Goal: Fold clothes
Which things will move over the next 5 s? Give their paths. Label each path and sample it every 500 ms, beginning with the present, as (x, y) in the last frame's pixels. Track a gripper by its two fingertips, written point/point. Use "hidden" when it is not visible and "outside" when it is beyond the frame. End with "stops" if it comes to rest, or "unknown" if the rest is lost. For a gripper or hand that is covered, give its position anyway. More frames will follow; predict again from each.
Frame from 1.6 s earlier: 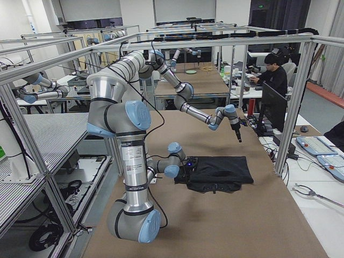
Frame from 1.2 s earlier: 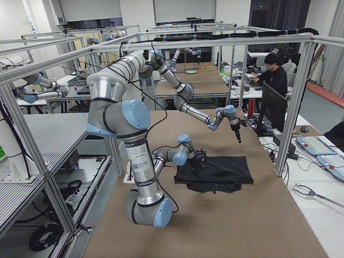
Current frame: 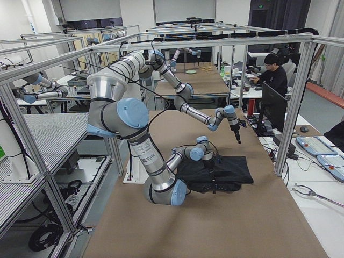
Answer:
left gripper: (214, 188)/(216, 185) (215, 188)/(216, 186) (215, 188)/(216, 187) (215, 187)/(216, 186) (216, 184)/(217, 183) (215, 187)/(216, 186) (213, 193)/(215, 192) (204, 187)/(205, 185) (193, 180)/(195, 177) (188, 179)/(189, 176) (184, 179)/(185, 176)

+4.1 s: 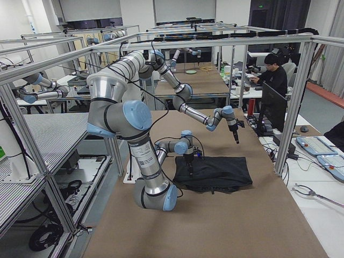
left gripper: (191, 178)/(192, 175) (187, 179)/(188, 176) (183, 180)/(184, 176) (181, 180)/(182, 177) (180, 179)/(181, 177) (179, 181)/(180, 180) (176, 185)/(178, 184) (180, 183)/(182, 182) (187, 178)/(189, 176) (194, 172)/(196, 170) (195, 172)/(197, 170)
right gripper: (237, 144)/(239, 143) (237, 144)/(238, 143) (237, 144)/(238, 143) (236, 144)/(238, 143) (236, 144)/(238, 143) (236, 144)/(238, 143) (236, 144)/(238, 143) (230, 143)/(232, 143) (220, 142)/(223, 142) (210, 141)/(215, 142) (194, 146)/(198, 147)

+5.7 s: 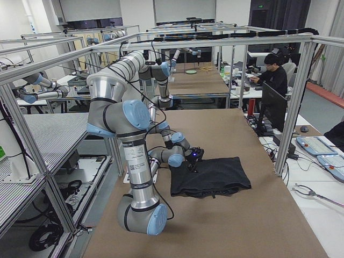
left gripper: (194, 173)/(197, 170) (194, 172)/(196, 171) (194, 172)/(196, 171) (194, 173)/(195, 172) (192, 176)/(194, 175) (185, 185)/(187, 183) (180, 191)/(183, 188) (177, 194)/(179, 192) (177, 194)/(179, 192) (177, 191)/(178, 190) (176, 183)/(177, 181)

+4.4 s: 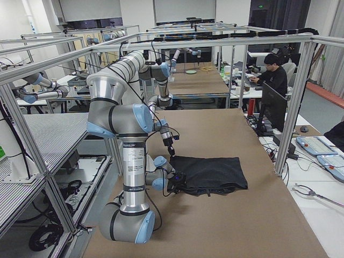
black garment: (207, 175) (205, 174) (202, 172) (200, 171) (206, 173) (212, 174) (215, 176) (218, 178) stops
left gripper: (177, 193)/(178, 192) (176, 185)/(177, 183) (175, 176)/(176, 175) (174, 168)/(175, 166) (192, 169)/(193, 167) (210, 171)/(212, 169) (217, 175)/(219, 173) (224, 179)/(226, 177) (227, 181)/(229, 179) (225, 182)/(227, 179) (222, 182)/(224, 180)
right gripper: (172, 157)/(174, 156) (172, 152)/(174, 151) (172, 147)/(174, 146) (172, 142)/(174, 141) (185, 139)/(187, 139) (199, 138)/(201, 137) (208, 144)/(210, 143) (217, 149)/(219, 148) (222, 150)/(225, 149) (222, 143)/(227, 145) (223, 142)/(228, 144)

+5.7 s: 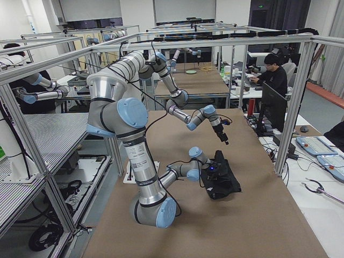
black garment: (220, 178) (221, 179) (222, 180) (225, 182) stops
metal reacher tool: (323, 192) (324, 193) (327, 186) (332, 173) (333, 170) (332, 172) hidden hidden hidden hidden hidden
left gripper: (218, 183)/(220, 181) (230, 184)/(232, 182) (238, 185)/(239, 183) (242, 185)/(244, 183) (244, 190)/(246, 188) (245, 198)/(248, 195) (247, 203)/(249, 201) (248, 208)/(250, 207) (249, 213)/(251, 212) (252, 220)/(253, 217) (265, 234)/(259, 228)
right gripper: (223, 142)/(227, 145) (223, 142)/(227, 145) (223, 142)/(227, 145) (223, 142)/(227, 145) (223, 138)/(228, 141) (225, 134)/(228, 136) (225, 132)/(228, 134) (226, 130)/(228, 131) (223, 127)/(225, 128) (218, 121)/(220, 122) (219, 116)/(221, 116)

